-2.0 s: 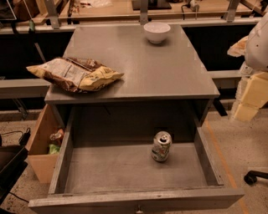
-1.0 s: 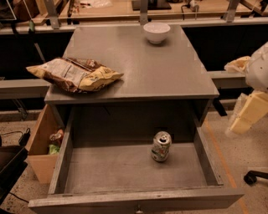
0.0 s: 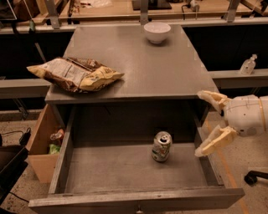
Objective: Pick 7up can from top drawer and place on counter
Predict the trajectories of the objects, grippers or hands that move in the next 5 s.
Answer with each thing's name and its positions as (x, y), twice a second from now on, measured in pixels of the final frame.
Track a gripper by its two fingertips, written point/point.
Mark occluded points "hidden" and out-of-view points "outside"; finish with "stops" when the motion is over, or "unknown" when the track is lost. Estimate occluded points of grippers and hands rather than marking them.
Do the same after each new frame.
7up can: (161, 147) (161, 147) (161, 147) (161, 147) (161, 147) (161, 147) (160, 148) (158, 148) (157, 149) (163, 128) (169, 108)
robot gripper: (198, 94)/(197, 154) (190, 100)/(188, 159) (179, 104)/(176, 160) (169, 110)/(163, 162) (165, 117)/(157, 165) (163, 125)/(155, 167) (159, 135)/(152, 159) (158, 136)/(152, 156) (157, 137)/(151, 153) (161, 116)/(157, 132) (166, 94)/(163, 111)

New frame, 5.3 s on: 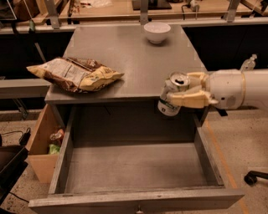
7up can: (173, 94) (173, 75) (172, 56) (172, 41) (172, 36) (177, 34) (180, 39) (176, 43) (171, 47) (167, 50) (166, 50)
robot gripper: (169, 80)/(167, 97) (168, 62)/(166, 77) (167, 44)/(165, 56) (167, 30)/(165, 40) (167, 25)/(165, 34) (171, 25)/(169, 32) (175, 30)/(173, 37) (170, 34)/(169, 42) (165, 38)/(164, 46) (162, 41)/(160, 49) (161, 41)/(159, 49)

